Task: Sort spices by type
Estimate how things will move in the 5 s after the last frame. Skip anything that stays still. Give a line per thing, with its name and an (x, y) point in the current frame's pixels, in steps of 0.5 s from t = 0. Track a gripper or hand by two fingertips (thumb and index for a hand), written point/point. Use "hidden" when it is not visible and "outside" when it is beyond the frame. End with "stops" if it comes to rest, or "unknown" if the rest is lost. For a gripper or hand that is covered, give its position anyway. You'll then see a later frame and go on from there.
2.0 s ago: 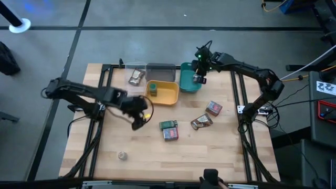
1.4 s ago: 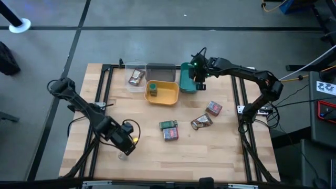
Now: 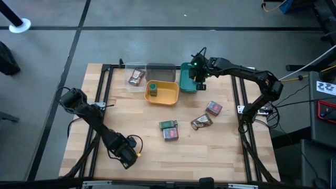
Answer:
small silver-capped glass shaker: hidden hidden hidden hidden (187, 72) (188, 73) (187, 75) (189, 80) (191, 85) stops
hand on the right: outside outside (222, 187)/(225, 182) (223, 184)/(227, 178) (226, 180)/(230, 174) (226, 180)/(230, 175) (226, 181)/(230, 175) (226, 181)/(231, 176) (227, 181)/(231, 176) outside outside
robot's left gripper: (123, 154)/(126, 158) (140, 142)/(142, 147) (165, 113)/(165, 118) (184, 78)/(185, 84) (186, 71)/(188, 76) (184, 74)/(186, 78) (180, 78)/(182, 81) (183, 77)/(185, 82) (185, 74)/(188, 80) (177, 90)/(177, 96) (168, 116)/(167, 122)
robot's right gripper: (195, 78)/(195, 75) (195, 78)/(195, 75) (201, 73)/(201, 71) (204, 67)/(204, 65) (203, 66)/(203, 63) (203, 66)/(203, 63) (202, 66)/(202, 64) (202, 67)/(202, 64) (203, 68)/(203, 66) (202, 71)/(202, 68) (202, 71)/(203, 69)

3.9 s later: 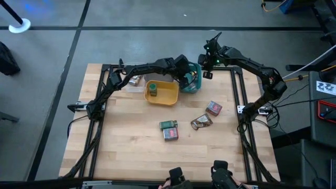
green-lidded spice jar: (168, 124) (168, 125) (168, 125) (168, 125) (168, 122) (168, 118) stops
robot's left gripper: (185, 75)/(188, 81) (181, 82)/(182, 88) (168, 113)/(167, 119) (167, 119)/(167, 126) (168, 117)/(168, 123) (167, 112)/(168, 118) (167, 113)/(169, 119) (170, 114)/(171, 120) (174, 112)/(174, 119) (174, 113)/(174, 120) (171, 113)/(171, 119)

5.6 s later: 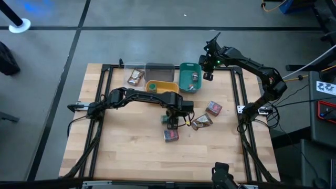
green-lidded spice jar: (170, 119) (170, 117) (170, 116) (171, 115) (168, 104) (166, 93) (162, 89) hidden hidden hidden hidden
robot's left gripper: (173, 114)/(173, 120) (172, 113)/(173, 121) (173, 115)/(174, 122) (175, 112)/(176, 118) (179, 98)/(180, 104) (169, 85)/(171, 91) (165, 84)/(167, 90) (158, 77)/(161, 83) (154, 83)/(158, 89) (170, 90)/(172, 96) (175, 87)/(177, 93)
robot's right gripper: (203, 70)/(204, 68) (206, 69)/(206, 66) (209, 72)/(209, 69) (206, 85)/(206, 82) (207, 90)/(206, 87) stops

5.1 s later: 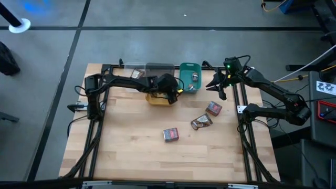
robot's left gripper: (176, 87)/(178, 92) (176, 84)/(178, 89) (175, 84)/(177, 90) (173, 85)/(175, 91) (172, 86)/(174, 92) (172, 86)/(174, 91) (173, 86)/(176, 91) (172, 85)/(175, 92) (173, 82)/(177, 90) (175, 102)/(176, 112) (169, 124)/(167, 134)

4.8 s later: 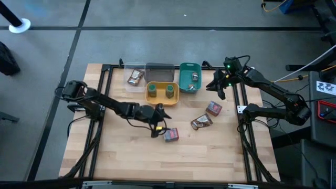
robot's left gripper: (172, 119)/(171, 129) (165, 125)/(165, 135) (167, 124)/(168, 133) (166, 124)/(166, 134) (165, 126)/(167, 134) (163, 127)/(165, 135) (163, 127)/(165, 136) (162, 129)/(163, 138) (160, 128)/(161, 136) (158, 133)/(159, 141) (156, 137)/(158, 146)
robot's right gripper: (206, 89)/(206, 87) (206, 89)/(206, 87) (202, 99)/(201, 97) (195, 118)/(194, 115) (184, 128)/(183, 125) (180, 132)/(179, 129) (180, 131)/(179, 128) (175, 133)/(175, 130) (170, 135)/(169, 133) (170, 135)/(169, 133) (175, 131)/(174, 128)

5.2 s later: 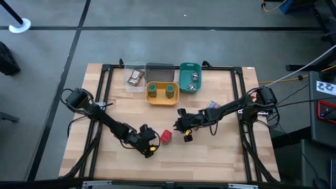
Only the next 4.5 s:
red-topped spice tin: (166, 137) (166, 137) (165, 135) (166, 130) (166, 125) (166, 122) (168, 121) (170, 121) (177, 104) (167, 71)
robot's left gripper: (157, 138)/(159, 146) (162, 138)/(164, 146) (164, 133)/(167, 140) (165, 128)/(168, 136) (162, 123)/(166, 130) (163, 119)/(167, 126) (167, 117)/(169, 125) (171, 119)/(173, 125) (180, 104)/(182, 110) (168, 67)/(172, 72)
robot's right gripper: (174, 129)/(174, 126) (173, 132)/(172, 129) (174, 138)/(173, 135) (174, 139)/(173, 136) (175, 139)/(174, 136) (175, 139)/(174, 136) (175, 139)/(174, 136) (179, 136)/(178, 133) (188, 123)/(187, 119) (192, 117)/(192, 113)

